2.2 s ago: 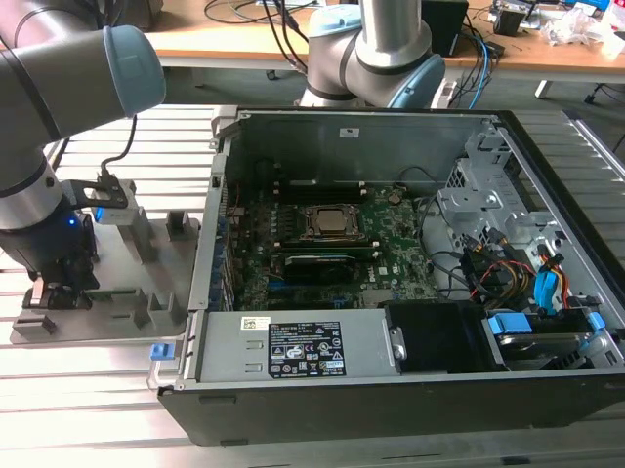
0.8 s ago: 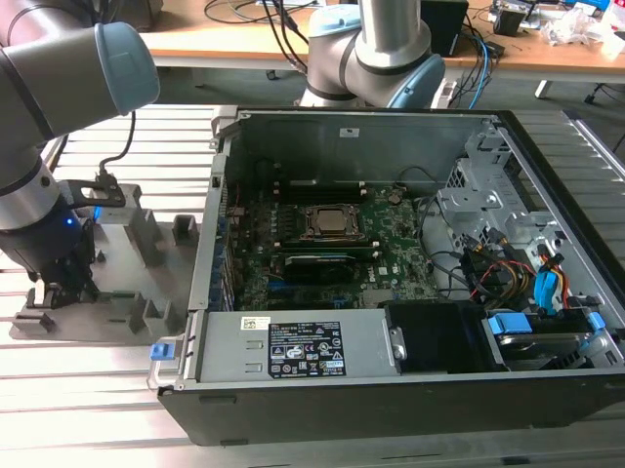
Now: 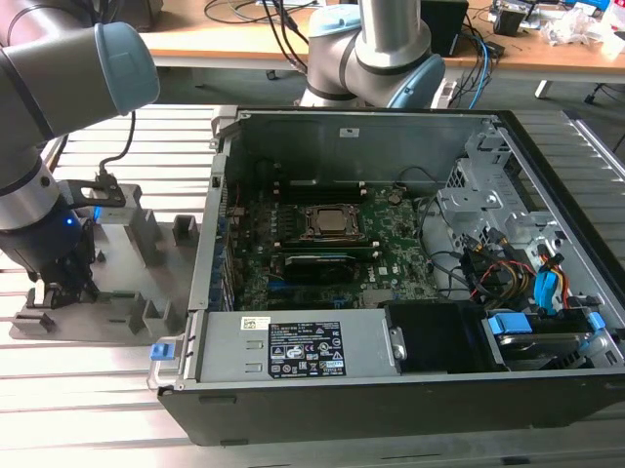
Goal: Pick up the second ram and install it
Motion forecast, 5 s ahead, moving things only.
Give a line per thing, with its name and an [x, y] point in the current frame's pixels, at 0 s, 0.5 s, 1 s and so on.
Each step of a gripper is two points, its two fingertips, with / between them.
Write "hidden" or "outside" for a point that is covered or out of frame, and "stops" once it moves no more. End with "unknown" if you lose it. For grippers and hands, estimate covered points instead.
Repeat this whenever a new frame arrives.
green RAM stick: [84, 297] [82, 296] [80, 294] [78, 292] [77, 290] [74, 288] [71, 284] [67, 278] [62, 271] [58, 265] [53, 258]
black robot gripper: [89, 299]/[91, 294] [87, 297]/[89, 293] [86, 296]/[88, 291] [84, 294]/[86, 289] [82, 292]/[84, 287] [80, 290]/[82, 285] [77, 287]/[79, 282] [73, 281]/[75, 276] [68, 274]/[70, 269] [64, 268]/[66, 263] [60, 262]/[62, 257]

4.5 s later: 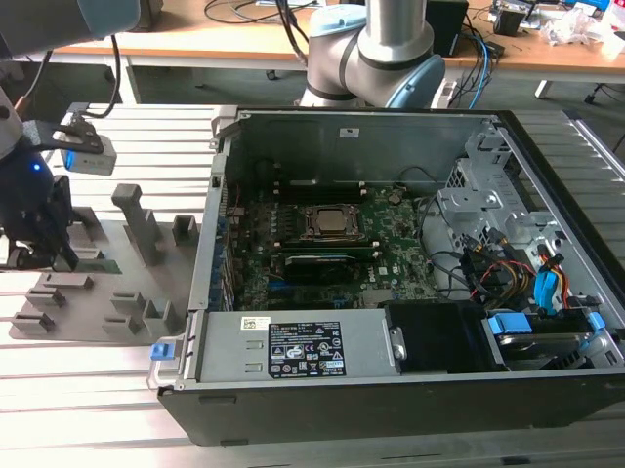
green RAM stick: [58, 265] [53, 258] [48, 250] [41, 240] [37, 233] [32, 226] [27, 217] [18, 205] [10, 193] [2, 180] [1, 167]
black robot gripper: [64, 268]/[66, 263] [60, 262]/[62, 257] [54, 254]/[56, 249] [47, 244]/[49, 239] [43, 237]/[45, 232] [38, 229]/[40, 224] [32, 220]/[34, 215] [23, 208]/[25, 203] [15, 195]/[17, 191] [7, 183]/[9, 178] outside

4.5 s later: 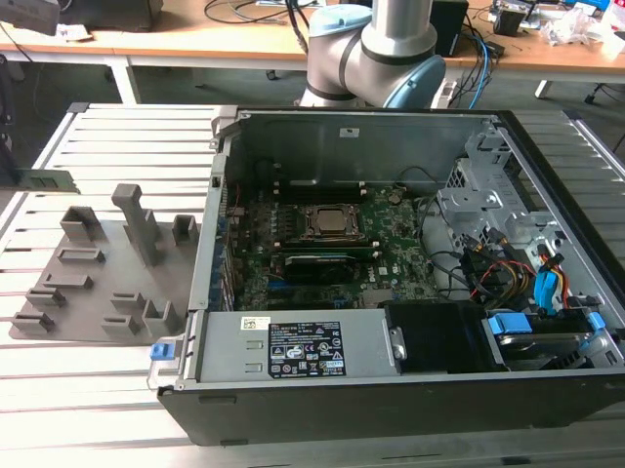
green RAM stick: [2, 180] [1, 167] [1, 154] [0, 141] [0, 126] [0, 111] [0, 100] [0, 95] [0, 104] [0, 119] [0, 136]

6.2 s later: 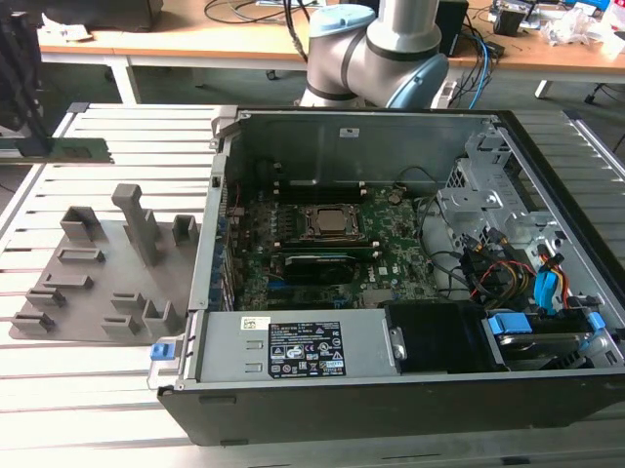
green RAM stick: [29, 150] [60, 150] [92, 150] [131, 151] [173, 151] [217, 152] [260, 152] [302, 153] [344, 154] [387, 154] [381, 168]
black robot gripper: [36, 154]/[39, 149] [67, 155]/[69, 149] [99, 155]/[101, 149] [138, 155]/[140, 149] [180, 155]/[182, 149] [224, 156]/[226, 150] [268, 156]/[269, 150] [311, 157]/[311, 151] [354, 157]/[353, 152] [396, 158]/[395, 152] [390, 171]/[389, 166]

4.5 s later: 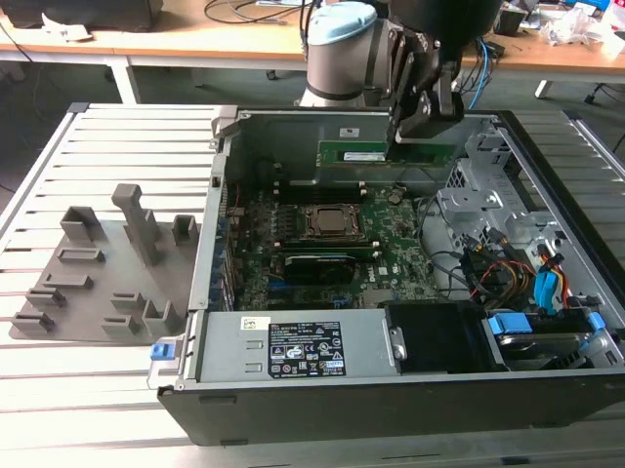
green RAM stick: [387, 154] [381, 168] [376, 178] [374, 181] [371, 185] [369, 189] [366, 192] [366, 192] [365, 194] [362, 202] [361, 207]
black robot gripper: [396, 158]/[395, 152] [390, 171]/[389, 166] [386, 181]/[385, 176] [383, 184]/[382, 179] [380, 187]/[379, 183] [377, 191]/[376, 186] [374, 194]/[373, 189] [374, 194]/[373, 189] [374, 196]/[373, 191] [371, 204]/[370, 199] [369, 209]/[368, 204]

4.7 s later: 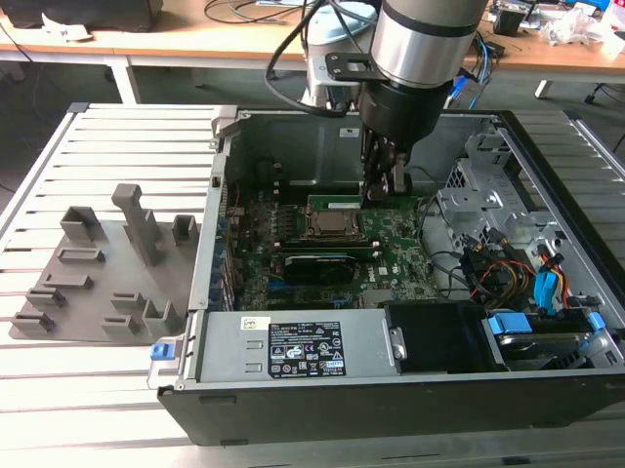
green RAM stick: [361, 205] [360, 208] [359, 213] [358, 217] [357, 220] [356, 222] [345, 220] [343, 222] [341, 223] [338, 226] [331, 233]
black robot gripper: [370, 207]/[369, 202] [369, 210]/[368, 205] [368, 215]/[367, 210] [367, 219]/[366, 214] [365, 222]/[365, 218] [364, 224]/[363, 219] [353, 222]/[353, 217] [351, 224]/[350, 219] [349, 225]/[348, 220] [346, 227]/[345, 223] [339, 234]/[339, 229]

